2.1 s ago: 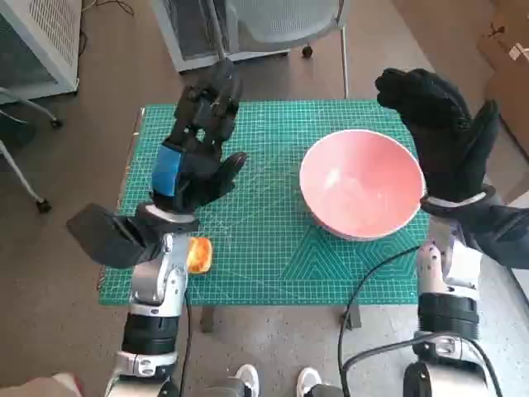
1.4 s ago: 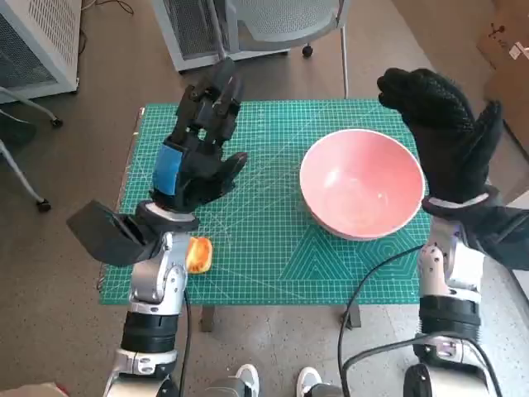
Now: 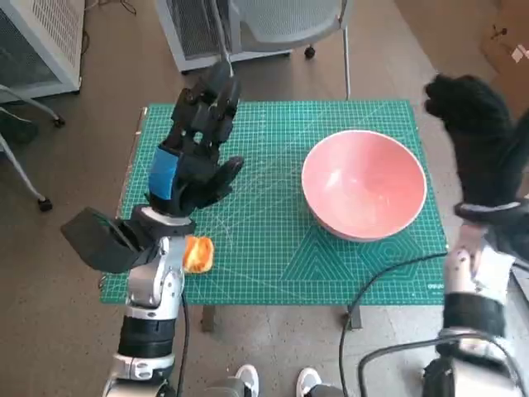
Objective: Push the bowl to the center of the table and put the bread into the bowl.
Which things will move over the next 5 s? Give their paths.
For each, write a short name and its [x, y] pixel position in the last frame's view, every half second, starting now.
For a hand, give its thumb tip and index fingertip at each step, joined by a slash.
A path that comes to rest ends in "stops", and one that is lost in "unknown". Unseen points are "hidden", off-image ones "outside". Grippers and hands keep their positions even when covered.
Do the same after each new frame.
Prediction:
pink bowl: [361, 184] [361, 184] [361, 184] [361, 184] [332, 189] [303, 194] [288, 201] stops
hand on the left: [241, 159]/[234, 76] [239, 161]/[232, 79] [235, 164]/[228, 84] [231, 167]/[222, 88] [220, 173]/[207, 95] [204, 180]/[184, 102] [193, 188]/[162, 110] [187, 202]/[157, 116] [182, 217]/[156, 123] [176, 233]/[158, 135] [165, 253]/[166, 173]
hand on the right: [527, 112]/[433, 82] [527, 112]/[465, 88] [511, 122]/[446, 123] [475, 134]/[422, 141] [435, 135]/[388, 143] [402, 124]/[353, 135] [381, 121]/[335, 132] [410, 99]/[343, 100] [452, 72]/[358, 62] [486, 52]/[370, 32] [485, 58]/[371, 37]

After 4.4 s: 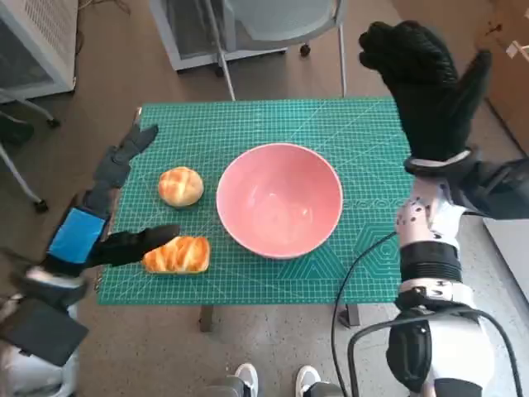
long bread loaf: [177, 255] [177, 255] [177, 255] [177, 255] [178, 252] [179, 250] [176, 241] [172, 217] [201, 177] [251, 161] [273, 170]
hand on the left: [178, 229]/[156, 127] [167, 249]/[164, 165] [157, 269]/[173, 203] [165, 272]/[184, 207] [175, 271]/[197, 211] [181, 269]/[201, 221] [178, 261]/[198, 214] [173, 241]/[198, 188] [201, 203]/[231, 149] [253, 184]/[283, 137] [276, 190]/[302, 152]
hand on the right: [486, 51]/[369, 31] [485, 57]/[371, 36] [484, 62]/[372, 41] [490, 64]/[374, 42] [493, 67]/[375, 44] [499, 71]/[380, 47] [503, 76]/[383, 51] [501, 79]/[382, 54] [502, 81]/[383, 56] [510, 89]/[391, 60] [524, 96]/[403, 63]

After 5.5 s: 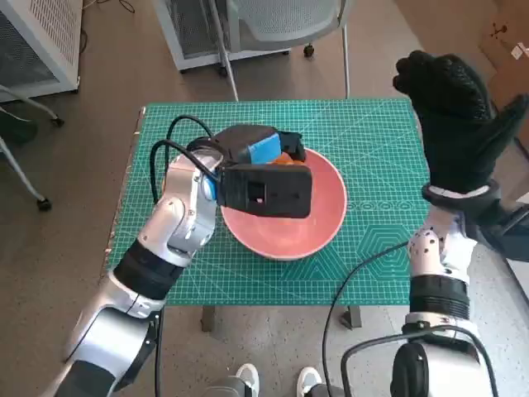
long bread loaf: [274, 170] [287, 208] stops
round bread bun: [183, 187] hidden hidden [183, 187] [183, 187] [183, 187] [183, 187] [183, 187] hidden [186, 181] [205, 150]
hand on the left: [277, 189]/[303, 155] [279, 190]/[314, 127] [235, 179]/[275, 104] [164, 163]/[196, 88] [137, 169]/[162, 100] [154, 194]/[170, 132] [176, 209]/[184, 151] [184, 213]/[192, 159] [187, 213]/[195, 165] [190, 201]/[200, 163] [201, 170]/[219, 130]
hand on the right: [525, 96]/[403, 60] [514, 97]/[397, 64] [511, 97]/[395, 66] [510, 96]/[394, 69] [504, 92]/[390, 67] [499, 89]/[385, 66] [500, 91]/[385, 66] [509, 92]/[390, 65] [514, 98]/[394, 69] stops

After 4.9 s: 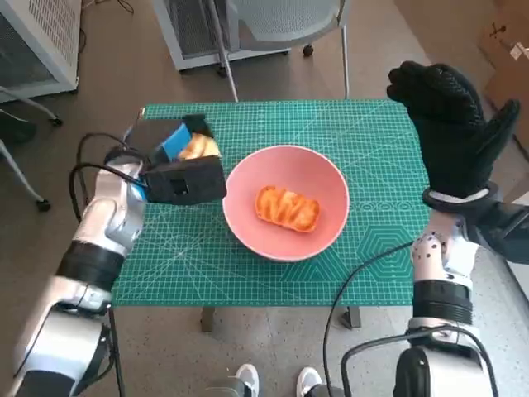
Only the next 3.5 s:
round bread bun: [197, 152] [236, 139] [303, 176] [313, 184] [309, 184] stops
hand on the left: [195, 172]/[211, 135] [226, 162]/[250, 112] [286, 192]/[325, 152] [295, 198]/[333, 148] [292, 198]/[324, 133] [283, 193]/[306, 114] [250, 168]/[254, 81] [224, 148]/[212, 54]
hand on the right: [516, 102]/[396, 71] [513, 100]/[393, 71] [502, 103]/[387, 76] [504, 102]/[388, 75] [509, 101]/[391, 73] [513, 99]/[393, 70] [515, 92]/[393, 62] [517, 87]/[393, 56]

